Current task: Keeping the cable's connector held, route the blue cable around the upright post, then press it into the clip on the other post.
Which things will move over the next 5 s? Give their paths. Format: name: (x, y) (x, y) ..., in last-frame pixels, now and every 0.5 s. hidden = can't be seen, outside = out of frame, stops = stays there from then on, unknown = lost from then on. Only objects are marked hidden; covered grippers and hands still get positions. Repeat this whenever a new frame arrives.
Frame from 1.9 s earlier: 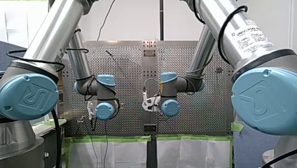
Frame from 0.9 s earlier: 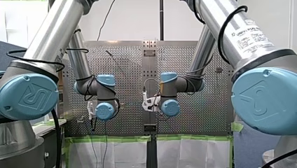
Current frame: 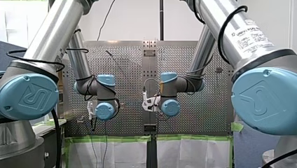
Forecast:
robot's left gripper: (117, 102) (117, 102) (117, 102) (117, 102) (117, 102) (117, 102) (115, 107) (115, 107) (115, 107) (115, 107) (110, 99)
robot's right gripper: (159, 99) (159, 99) (159, 99) (159, 99) (159, 99) (159, 99) (160, 106) (160, 113) (160, 113) (160, 112) (155, 94)

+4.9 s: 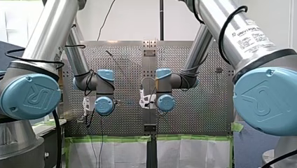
blue cable: (103, 125) (103, 117) (102, 108) (97, 100) (90, 96) (88, 94) (87, 92) (89, 95) (87, 98) (89, 101) (93, 103)
robot's left gripper: (111, 100) (109, 84) (107, 65) (100, 50) (95, 38) (95, 39) (99, 38) (97, 44) (98, 52) (99, 56) (104, 63)
robot's right gripper: (157, 98) (149, 77) (148, 56) (144, 49) (143, 38) (141, 33) (141, 36) (140, 43) (143, 49) (143, 60) (142, 65)

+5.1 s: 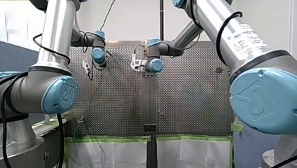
blue cable: (94, 104) (101, 104) (107, 104) (114, 104) (114, 104) (115, 105) (115, 105) (115, 105) (115, 104) (115, 103) (114, 102)
robot's left gripper: (104, 63) (106, 68) (105, 68) (105, 68) (106, 70) stops
robot's right gripper: (143, 67) (146, 78) (148, 96) (150, 110) (152, 118) (155, 126) (158, 137) (163, 144) (168, 146) (169, 138) (171, 125)

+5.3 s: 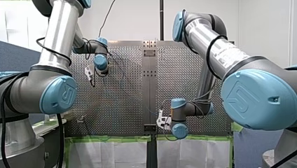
robot's left gripper: (106, 70) (106, 71) (108, 71) (108, 71) (106, 72) (104, 72) (104, 72) (104, 73) (104, 74) (101, 73) (99, 72)
robot's right gripper: (173, 118) (179, 126) stops

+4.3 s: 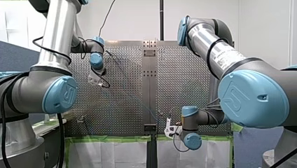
robot's left gripper: (102, 72) (100, 73) (98, 69) (99, 69) (101, 68) (100, 65) (100, 64) (96, 57) (97, 39) (103, 35) (105, 35)

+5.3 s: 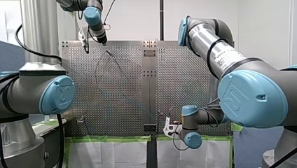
robot's left gripper: (105, 40) (104, 43) (104, 44) (108, 44) (118, 43) (125, 54) (125, 64) (122, 65) (122, 70) (121, 71) (121, 79)

